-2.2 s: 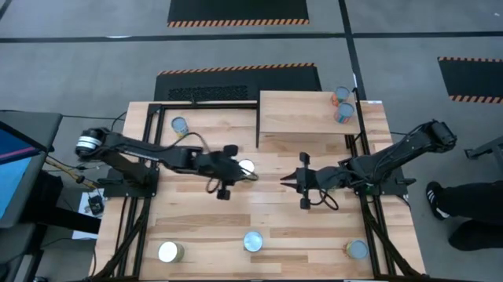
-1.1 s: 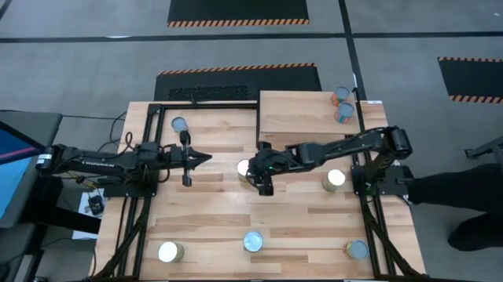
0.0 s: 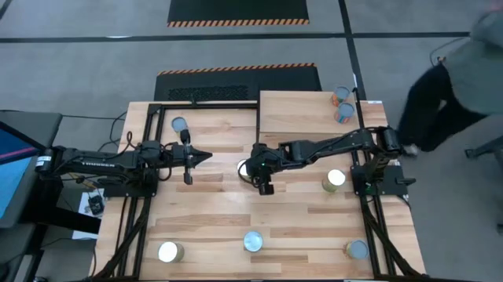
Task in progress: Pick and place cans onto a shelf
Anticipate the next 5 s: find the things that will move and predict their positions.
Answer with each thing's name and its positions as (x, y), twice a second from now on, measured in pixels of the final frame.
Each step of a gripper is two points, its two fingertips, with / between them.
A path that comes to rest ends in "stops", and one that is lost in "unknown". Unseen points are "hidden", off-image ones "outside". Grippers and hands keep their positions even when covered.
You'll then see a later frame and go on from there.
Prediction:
green can: (246, 171) (246, 171) (246, 169) (247, 167) (255, 159) (282, 131) (313, 99) (320, 94) (321, 93) hidden hidden
robot's right gripper: (249, 178)/(248, 170) (248, 181)/(247, 173) (246, 178)/(245, 172) (246, 170)/(246, 170) (250, 173)/(250, 173) (283, 127)/(283, 127) (308, 90)/(309, 90) (313, 90)/(313, 89) (313, 90)/(316, 89) (311, 88)/(319, 84) (307, 93)/(312, 89)

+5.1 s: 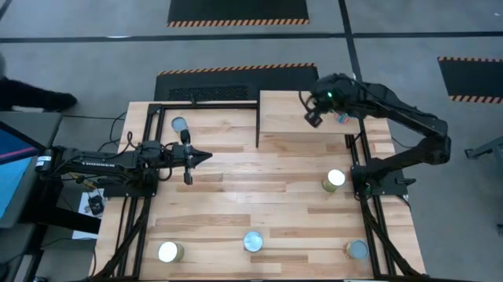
robot's right gripper: (313, 97)/(315, 96) (322, 109)/(322, 109) (291, 140)/(291, 140) (270, 196)/(270, 192) (257, 224)/(258, 216) (254, 235)/(254, 227) (255, 230)/(256, 223) (252, 236)/(254, 226) stops

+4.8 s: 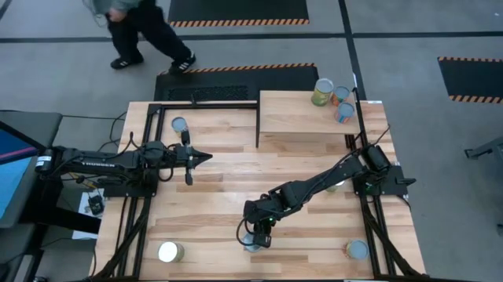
green can: (253, 241) (253, 242) (253, 242) (263, 221) (297, 151) (328, 114) stops
robot's right gripper: (254, 234)/(255, 228) (254, 237)/(256, 229) (253, 233)/(253, 231) (258, 216)/(258, 215) (307, 136)/(307, 136) (336, 106)/(336, 106) (334, 103)/(335, 103) (331, 104)/(333, 103) (329, 98)/(332, 96) (326, 123)/(326, 123) (320, 128)/(321, 128)

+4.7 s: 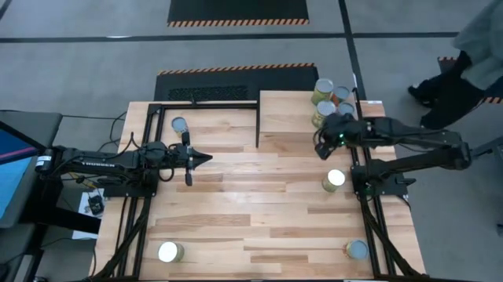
robot's left gripper: (212, 157)/(212, 157) (212, 157)/(212, 157) (212, 157)/(212, 157) (212, 157)/(212, 157) (212, 158)/(212, 158) (208, 148)/(208, 148) (185, 129)/(187, 134) (181, 125)/(183, 131) (180, 124)/(183, 130) (180, 127)/(180, 129) (191, 140)/(191, 140)
robot's right gripper: (319, 134)/(319, 133) (321, 125)/(322, 125) (322, 123)/(322, 122) (321, 123)/(321, 123) (301, 154)/(301, 154) (289, 180)/(289, 179) (286, 184)/(286, 184) stops

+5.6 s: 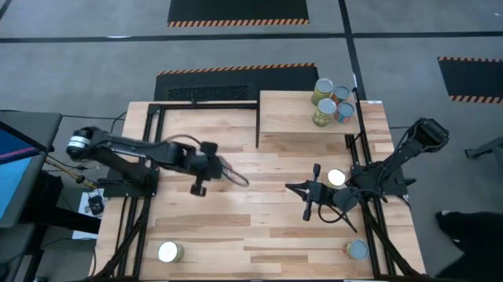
red and white can: (219, 166) hidden (241, 185) (241, 185) (241, 185) (241, 185) (241, 185) hidden hidden hidden hidden
robot's left gripper: (215, 171)/(215, 171) (232, 180)/(232, 180) (235, 179)/(233, 183) (232, 182)/(231, 188) (223, 169)/(223, 174) (222, 166)/(222, 171) (222, 166)/(222, 171) (222, 162)/(223, 168) stops
robot's right gripper: (285, 186)/(286, 185) (286, 187)/(286, 186) (285, 189)/(285, 188) (274, 191)/(274, 189) (248, 193)/(249, 188) (243, 193)/(242, 182) (244, 189)/(244, 184) (245, 188)/(245, 185) (245, 182)/(245, 179) (243, 178)/(243, 178) (260, 135)/(261, 135)

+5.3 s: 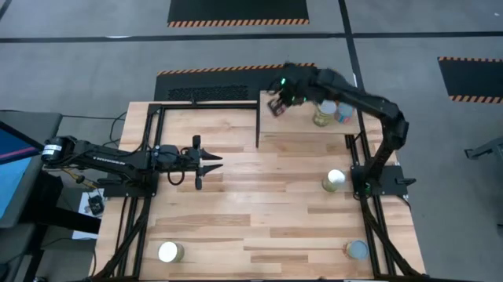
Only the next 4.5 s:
red and white can: (286, 103) (298, 93) (298, 94) (299, 94) (299, 94) hidden (299, 94) stops
robot's right gripper: (279, 100)/(280, 99) (297, 85)/(298, 85) (294, 91)/(294, 91) (293, 91)/(295, 90) (289, 91)/(295, 88) (280, 104)/(281, 103) (268, 154)/(269, 153) (306, 204)/(306, 204) (342, 231)/(344, 228) (351, 245)/(356, 240)

